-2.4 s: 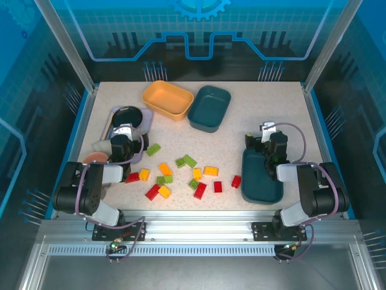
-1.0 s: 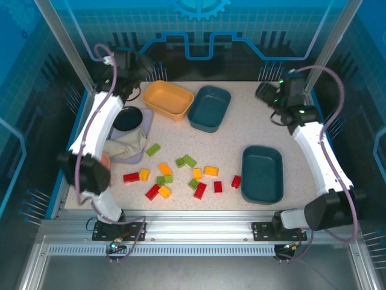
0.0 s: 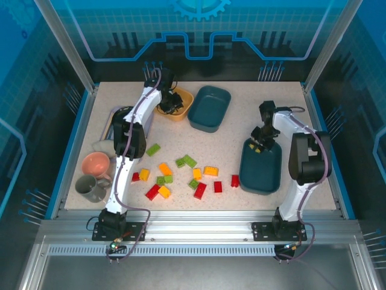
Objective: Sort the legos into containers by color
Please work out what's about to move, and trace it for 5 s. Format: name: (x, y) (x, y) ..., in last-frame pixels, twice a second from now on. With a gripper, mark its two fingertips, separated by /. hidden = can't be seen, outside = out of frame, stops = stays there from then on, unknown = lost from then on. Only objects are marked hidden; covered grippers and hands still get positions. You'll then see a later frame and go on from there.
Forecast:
orange plastic bin: (168, 101) (172, 110) (174, 121) stops
teal plastic bin: (261, 166) (253, 135) (250, 130) stops
short red brick: (235, 181) (234, 181) (234, 181) (234, 181) (234, 181) (234, 181) (241, 159) (247, 137) (249, 135) (250, 136) hidden
robot's left gripper: (177, 112)/(179, 110) (175, 127)/(175, 127) (180, 138)/(180, 138) (174, 122)/(178, 121) (170, 122)/(175, 121) (184, 155)/(196, 153) (185, 162)/(197, 160) (188, 150)/(200, 147) (167, 159)/(179, 153) (156, 173)/(167, 166) (159, 172)/(169, 165)
robot's right gripper: (253, 148)/(255, 150) (248, 117)/(252, 120) (238, 109)/(246, 116) (224, 114)/(234, 120) (224, 124)/(234, 126) (228, 170)/(243, 168) (230, 182)/(239, 181) (242, 141)/(248, 142) (244, 133)/(254, 135) (220, 132)/(234, 131) (209, 150)/(221, 147)

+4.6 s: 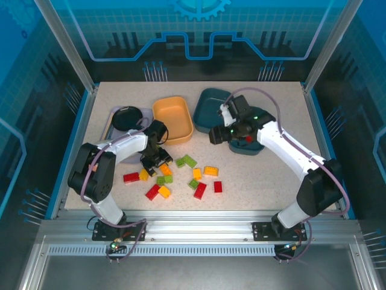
long yellow brick: (165, 170) (168, 164) (179, 150) (206, 122) (211, 121) (211, 121) (211, 121) hidden hidden hidden (212, 121)
long green brick: (189, 161) (189, 161) (189, 161) (189, 161) (189, 161) (189, 161) (189, 161) hidden hidden hidden (181, 132)
robot's left gripper: (156, 173)/(167, 166) (160, 172)/(168, 166) (176, 146)/(182, 142) (206, 115)/(211, 112) (205, 114)/(215, 109) (155, 130)/(167, 119) (144, 158)/(156, 146) (144, 168)/(156, 155) (147, 172)/(158, 159) (144, 174)/(156, 162) (139, 179)/(151, 167)
robot's right gripper: (213, 139)/(226, 136) (209, 149)/(221, 147) (214, 143)/(226, 142) (221, 136)/(232, 138) (210, 154)/(222, 152) (188, 167)/(199, 160) (188, 167)/(197, 160) (191, 164)/(195, 160) (189, 150)/(194, 147) (177, 131)/(184, 129) (167, 122)/(177, 120)

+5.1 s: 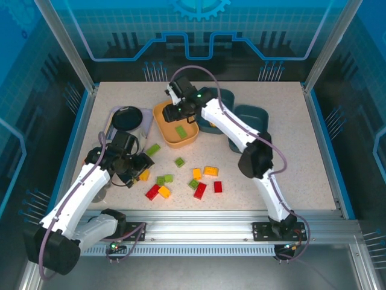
long yellow brick: (211, 171) (211, 171) hidden hidden hidden (215, 110) stops
short red printed brick: (218, 187) (218, 187) (218, 187) (218, 187) (218, 187) (218, 187) (218, 187) (218, 187) (218, 187) (219, 187) (234, 145)
robot's left gripper: (138, 179)/(150, 167) (146, 176)/(158, 165) (156, 175)/(168, 166) (158, 172)/(170, 163) (162, 166)/(174, 156) (172, 138)/(182, 129) (173, 137)/(184, 127) (168, 145)/(180, 137) (167, 176)/(180, 171) (168, 175)/(181, 170) (177, 157)/(188, 150)
robot's right gripper: (167, 117)/(176, 114) (205, 156)/(218, 150) (212, 177)/(224, 167) (208, 172)/(216, 165) (211, 153)/(217, 151) (210, 108)/(216, 108) (213, 108)/(222, 109) (206, 118)/(219, 118) (211, 184)/(226, 180) (215, 186)/(221, 185) (235, 133)/(241, 134)

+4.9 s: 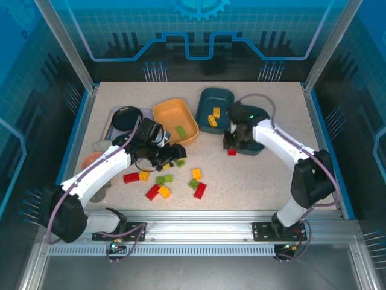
short red printed brick: (232, 150) (245, 124) (242, 128) stops
long green brick: hidden (153, 149) (153, 149) (153, 149) (153, 149) (153, 149) (157, 153) (161, 159) stops
robot's left gripper: (173, 165)/(185, 158) (187, 141)/(198, 132) (182, 139)/(193, 130) (147, 154)/(160, 149) (145, 147)/(154, 138) (149, 143)/(153, 139) (152, 151)/(157, 147) (151, 158)/(161, 151) (160, 159)/(173, 160) (156, 160)/(169, 163) (158, 163)/(164, 165)
robot's right gripper: (228, 147)/(234, 148) (241, 122)/(248, 124) (235, 117)/(248, 119) (191, 150)/(203, 143) (190, 152)/(201, 145) (191, 152)/(203, 145) (192, 151)/(204, 145) (192, 152)/(204, 146) (195, 165)/(206, 158) stops

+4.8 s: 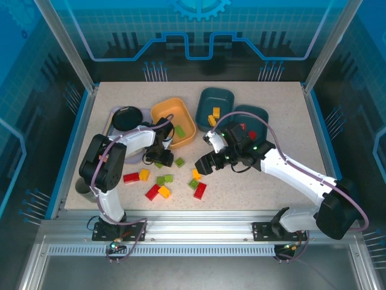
long green brick: (162, 161) (162, 160) (164, 131) (168, 132) (169, 138) (169, 138) hidden hidden hidden (168, 140) (168, 140)
square green brick: (180, 163) (180, 163) (180, 163) (180, 163) (180, 163) (180, 163) (180, 163) (179, 155) (176, 140) (175, 126) (179, 127)
robot's left gripper: (156, 163)/(167, 165) (159, 164)/(165, 165) (160, 133)/(166, 133) (165, 135)/(171, 134) (163, 133)/(176, 130) (158, 157)/(171, 150) (170, 169)/(186, 163) (175, 168)/(184, 163) (172, 165)/(178, 161) (172, 130)/(177, 127) (174, 132)/(183, 126)
robot's right gripper: (197, 167)/(209, 160) (198, 166)/(210, 159) (200, 138)/(214, 136) (196, 126)/(211, 126) (198, 130)/(212, 130) (204, 140)/(218, 134) (202, 162)/(216, 154) (206, 161)/(219, 153) (208, 158)/(222, 152) (206, 149)/(220, 145) (205, 153)/(218, 150)

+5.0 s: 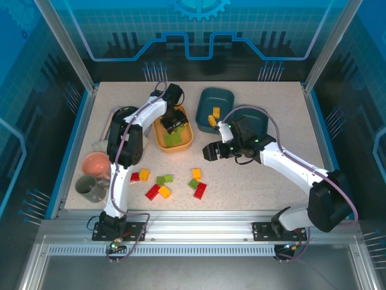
long red brick: (200, 190) (200, 190) (200, 190) hidden hidden hidden hidden (252, 123) stops
robot's left gripper: (174, 132)/(183, 126) (167, 132)/(181, 124) (155, 170)/(172, 164) (152, 172)/(169, 166) (152, 176)/(168, 170) (175, 159)/(191, 155) (204, 132)/(220, 128) (201, 141)/(217, 136) (182, 165)/(198, 160) (156, 174)/(170, 166) (154, 173)/(169, 164)
robot's right gripper: (204, 154)/(218, 150) (196, 185)/(209, 175) (191, 198)/(209, 190) (194, 196)/(207, 193) (206, 188)/(213, 187) (241, 140)/(247, 141) (250, 122)/(256, 123) (244, 120)/(256, 123) (217, 135)/(231, 133) (192, 175)/(205, 169) (192, 173)/(201, 169)

